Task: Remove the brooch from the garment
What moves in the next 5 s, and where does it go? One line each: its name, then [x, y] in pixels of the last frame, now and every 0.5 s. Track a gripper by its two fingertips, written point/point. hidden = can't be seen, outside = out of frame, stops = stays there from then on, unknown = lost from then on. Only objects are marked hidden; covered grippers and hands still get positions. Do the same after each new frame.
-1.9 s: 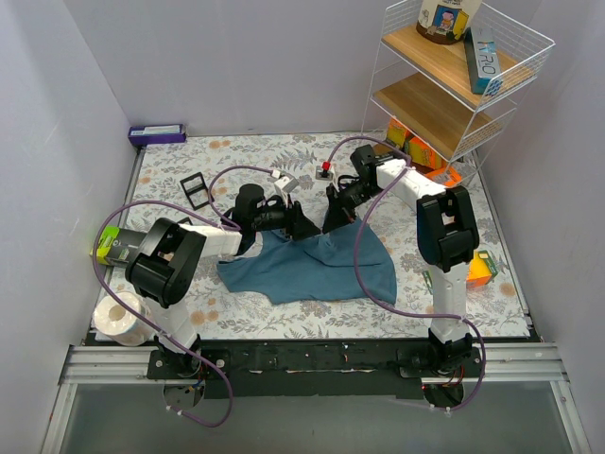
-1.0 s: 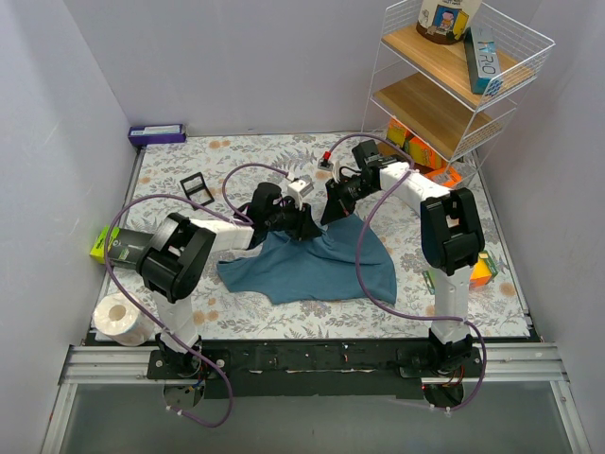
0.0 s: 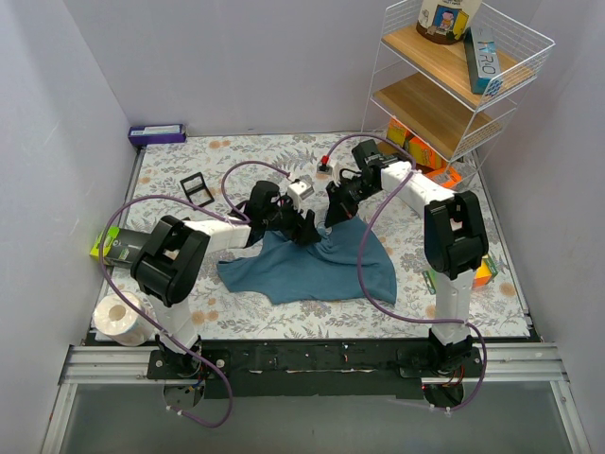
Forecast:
robot's left gripper: [308, 226]/[321, 238] [317, 218]/[333, 230] [312, 220]/[327, 233] [310, 220]/[325, 232] [314, 222]/[325, 231] [322, 224]/[326, 228] [327, 222]/[331, 225] [319, 217]/[324, 222] [319, 223]/[326, 232] [326, 232]/[328, 234] [327, 236]/[327, 237]

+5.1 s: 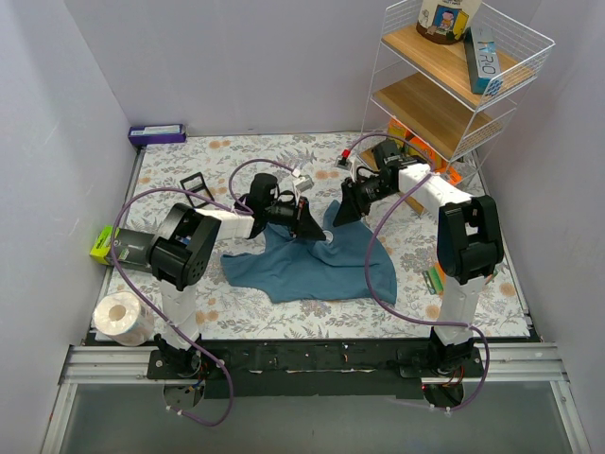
small round silver brooch: [327, 236] [327, 233] [328, 234] [328, 235] [331, 235] [332, 232] [328, 227] [329, 227] [333, 228] [332, 224] [326, 229]
robot's left gripper: [326, 237]/[326, 238] [326, 233]/[326, 234] [326, 233]/[326, 234] [324, 232]/[326, 236] [323, 229]/[331, 238] [326, 231]/[332, 236] [318, 226]/[326, 231] [320, 225]/[326, 229] [328, 224]/[332, 226] [324, 214]/[328, 216] [318, 223]/[324, 226]

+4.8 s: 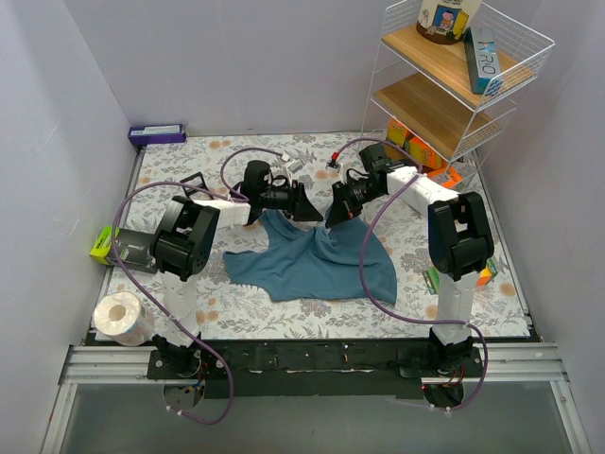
robot's left gripper: [319, 216]/[324, 219] [322, 224]/[330, 229] [324, 225]/[329, 229] [321, 224]/[325, 228] [322, 223]/[324, 225] [324, 223]/[327, 225] [325, 223]/[328, 224] [321, 218]/[323, 218] [319, 223]/[321, 224] stops

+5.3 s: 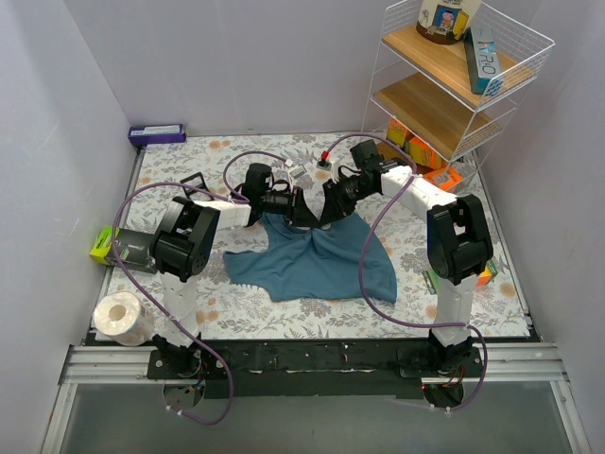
small round silver brooch: [325, 226] [325, 226] [326, 226] [327, 226] [327, 225] [328, 223] [324, 212] [321, 200] stops
robot's left gripper: [320, 225]/[322, 226] [320, 225]/[321, 226] [320, 226]/[321, 227] [320, 222]/[323, 226] [325, 225]/[326, 227] [325, 224]/[326, 225] [320, 209]/[320, 208] [320, 205]/[320, 204] stops
robot's right gripper: [319, 223]/[321, 221] [320, 222]/[321, 221] [322, 221]/[322, 221] [322, 221]/[322, 221] [323, 221]/[323, 221] [324, 218]/[325, 217] [336, 209]/[339, 208] [328, 209]/[331, 209] [325, 203]/[327, 203] [324, 207]/[326, 207] [323, 201]/[324, 202]

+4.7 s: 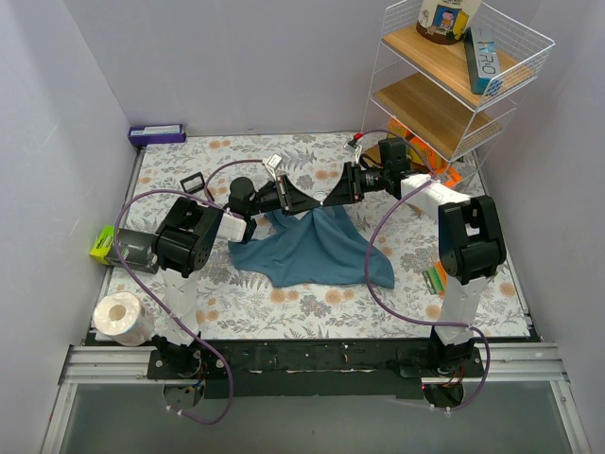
small round silver brooch: [320, 198] [320, 198] [320, 198] [320, 198] [320, 199] [319, 201] hidden hidden hidden [309, 207] [311, 207]
robot's left gripper: [320, 203]/[320, 202] [320, 203]/[320, 202] [320, 205]/[321, 203] [320, 205]/[321, 204] [319, 206]/[320, 203] [318, 207]/[319, 205] [316, 207]/[318, 203] [313, 205]/[315, 200] [311, 192]/[314, 186] [311, 198]/[313, 198] [314, 209]/[315, 210]
robot's right gripper: [323, 203]/[325, 203] [322, 202]/[323, 202] [322, 203]/[322, 203] [322, 202]/[322, 202] [322, 204]/[322, 204] [320, 207]/[320, 207] [319, 206]/[319, 206] [317, 206]/[317, 206] [314, 210]/[314, 210] stops

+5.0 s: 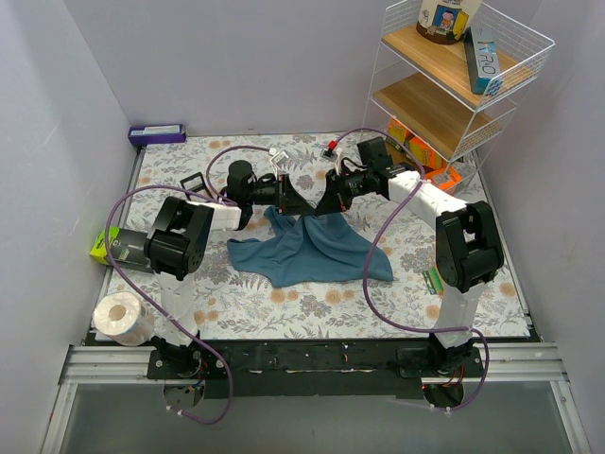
small round silver brooch: [311, 207] [312, 207] [315, 205] [318, 202] [321, 199] [322, 196] [322, 191] [317, 195] [298, 219] [304, 219] [305, 217]
robot's left gripper: [314, 209]/[315, 211] [312, 210]/[314, 210] [315, 208]/[316, 208] [318, 206]/[319, 205] [321, 204]/[323, 202] [322, 199]/[324, 198] [322, 195]/[325, 193] [317, 193]/[320, 187] [311, 196]/[315, 189] [306, 195]/[308, 197] [312, 199]/[312, 204]
robot's right gripper: [315, 212]/[315, 212] [317, 211]/[317, 211] [318, 210]/[318, 210] [320, 209]/[320, 209] [323, 206]/[323, 206] [323, 203]/[323, 203] [324, 198]/[324, 198] [320, 203]/[320, 203] [305, 222]/[305, 222] [310, 224]/[310, 224] [311, 221]/[311, 221]

